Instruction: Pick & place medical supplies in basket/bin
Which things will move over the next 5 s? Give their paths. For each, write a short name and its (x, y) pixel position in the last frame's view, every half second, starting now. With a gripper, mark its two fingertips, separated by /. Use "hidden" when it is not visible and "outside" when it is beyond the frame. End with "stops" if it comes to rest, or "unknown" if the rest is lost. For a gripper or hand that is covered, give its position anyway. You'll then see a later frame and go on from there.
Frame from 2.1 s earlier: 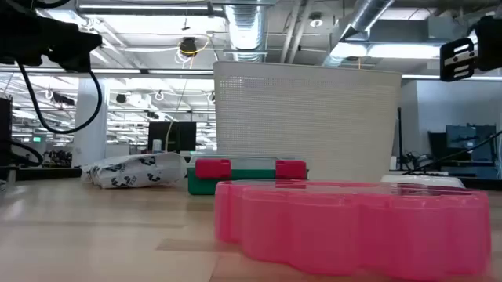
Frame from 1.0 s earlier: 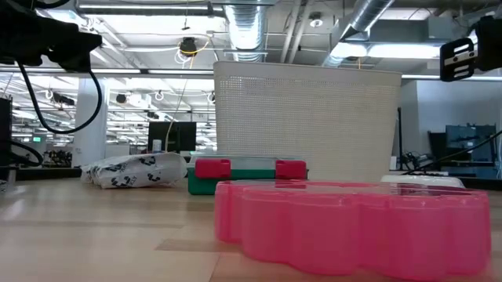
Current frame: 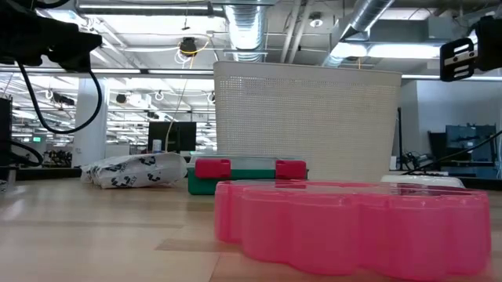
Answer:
robot's left gripper: (100, 40)/(78, 31) (100, 40)/(78, 31) (100, 40)/(78, 31) (102, 41)/(83, 36) (96, 41)/(72, 24) (96, 28)/(71, 10) outside outside outside outside outside
robot's right gripper: (487, 34)/(486, 34) (487, 34)/(486, 34) (487, 34)/(486, 34) (487, 34)/(486, 34) (487, 34)/(486, 34) (487, 34)/(486, 34) (487, 34)/(486, 34) (487, 34)/(486, 34) (484, 35)/(483, 35) (485, 30)/(484, 30) outside

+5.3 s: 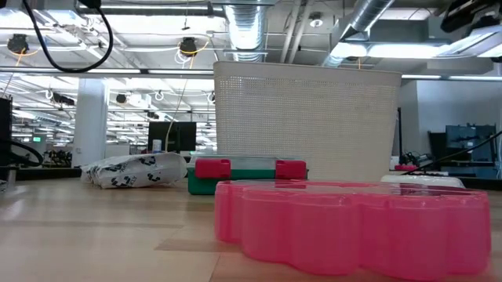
robot's left gripper: outside outside outside (165, 4)/outside (177, 21)/(180, 11) (182, 17)/(183, 5) (182, 24)/(183, 12) (182, 16)/(183, 3) outside outside outside
robot's right gripper: outside outside outside outside outside outside (374, 5)/(374, 5) outside outside outside (341, 19)/(341, 19)

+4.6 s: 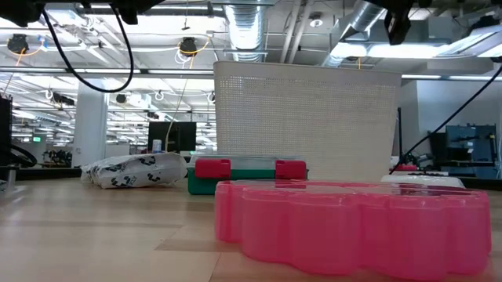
beige bandage roll: hidden hidden hidden hidden hidden hidden hidden (494, 108) (336, 11) hidden hidden
robot's right gripper: outside (344, 14)/(343, 15) (445, 33)/(440, 57) outside outside outside outside outside outside (316, 99)/(324, 97) (294, 149)/(307, 147)

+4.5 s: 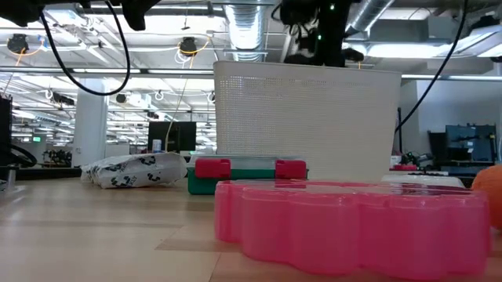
white gauze roll: (423, 186) (423, 186) (423, 186) (423, 186) (423, 186) (423, 186) (423, 186) (423, 186) (428, 186) (423, 179) (417, 173)
robot's right gripper: (316, 99)/(324, 97) (294, 149)/(307, 147) (296, 75)/(307, 79) outside (408, 10)/(403, 25) outside/(496, 93) (486, 120)/(467, 115) (427, 179)/(427, 173) (421, 173)/(423, 172) (441, 219)/(440, 210) (396, 157)/(396, 157)

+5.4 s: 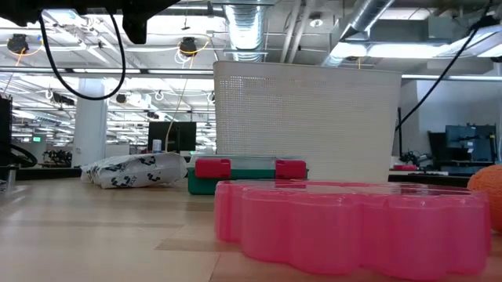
pink flower-shaped plastic container: (353, 230) (353, 230) (353, 230) (353, 230) (353, 230) (353, 230) (353, 230) (353, 230) (353, 230) (321, 227) (299, 225)
orange bandage roll: (491, 197) (491, 197) (491, 197) (491, 197) (491, 197) (491, 197) (491, 197) (491, 197) (488, 198) (457, 124) (330, 2)
robot's right gripper: (306, 4)/(309, 6) (308, 72)/(311, 72) (291, 157)/(296, 156) (272, 120)/(283, 122) (259, 77)/(271, 89) outside/(323, 3) outside outside outside outside outside

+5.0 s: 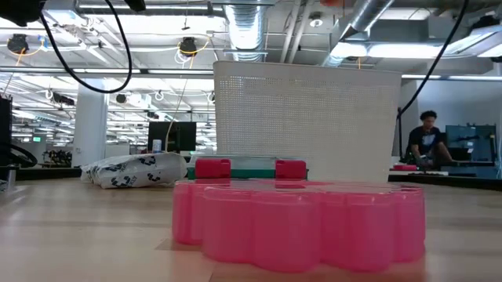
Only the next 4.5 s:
orange bandage roll: (330, 2) (324, 46) hidden hidden hidden hidden hidden hidden hidden hidden
robot's left gripper: outside outside outside outside (177, 32)/(182, 24) (174, 98)/(177, 91) (153, 139)/(160, 143) (141, 156)/(147, 167) (131, 145)/(137, 157) (116, 160)/(120, 174)
robot's right gripper: outside (320, 65)/(326, 64) (324, 142)/(332, 139) (325, 147)/(340, 142) (307, 71)/(322, 72) (290, 6)/(303, 15) (265, 19)/(273, 26) (269, 30)/(275, 33) (268, 35)/(275, 37) (268, 30)/(273, 33)

